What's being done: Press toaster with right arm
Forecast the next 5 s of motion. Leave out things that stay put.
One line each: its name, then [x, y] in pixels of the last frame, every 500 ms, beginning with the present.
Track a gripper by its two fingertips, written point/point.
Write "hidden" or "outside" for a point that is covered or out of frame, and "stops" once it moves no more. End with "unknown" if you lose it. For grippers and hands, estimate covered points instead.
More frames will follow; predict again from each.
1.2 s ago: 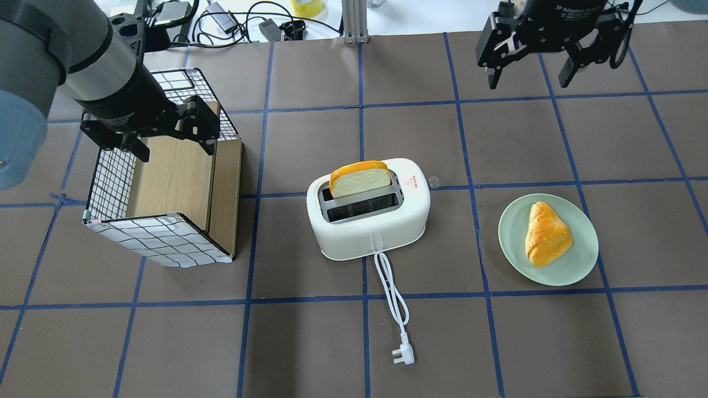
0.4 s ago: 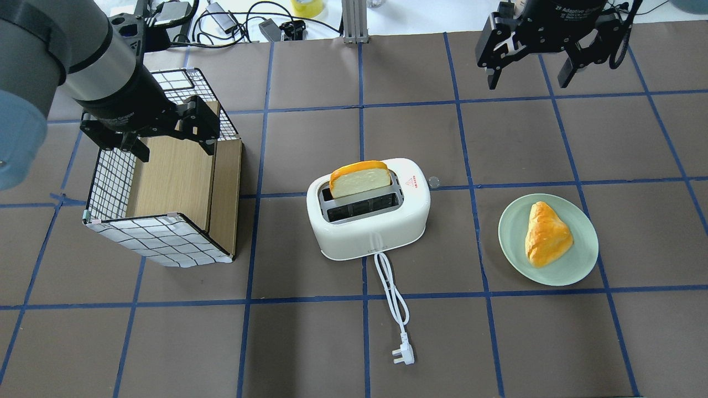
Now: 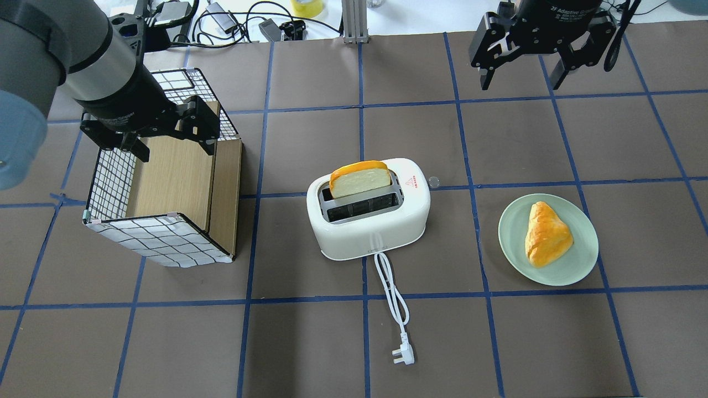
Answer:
robot's right gripper: [487, 85]/[551, 85] [486, 86]/[550, 86] [488, 89]/[546, 90] [505, 114]/[510, 114] [488, 152]/[488, 152] [458, 172]/[459, 173] [445, 175]/[445, 175] [439, 176]/[439, 176] [438, 176]/[438, 176] [437, 181]/[437, 181] [436, 187]/[437, 187]

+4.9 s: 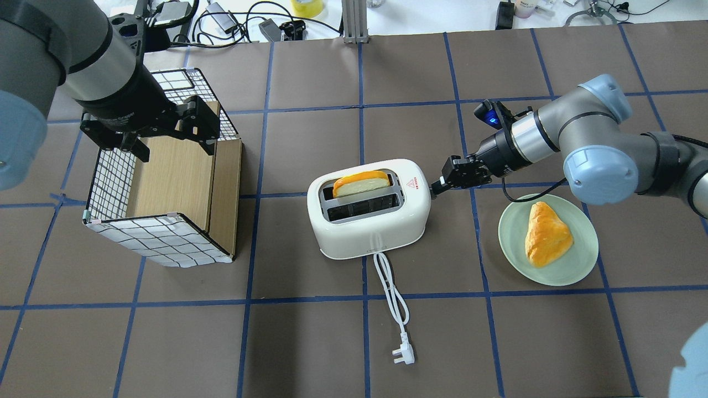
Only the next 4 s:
robot's right gripper: [436, 187]/[437, 187] [439, 182]/[439, 182] [454, 164]/[454, 164] [483, 131]/[502, 135] [517, 87]/[579, 90] [509, 84]/[574, 83] [505, 84]/[570, 83] stops

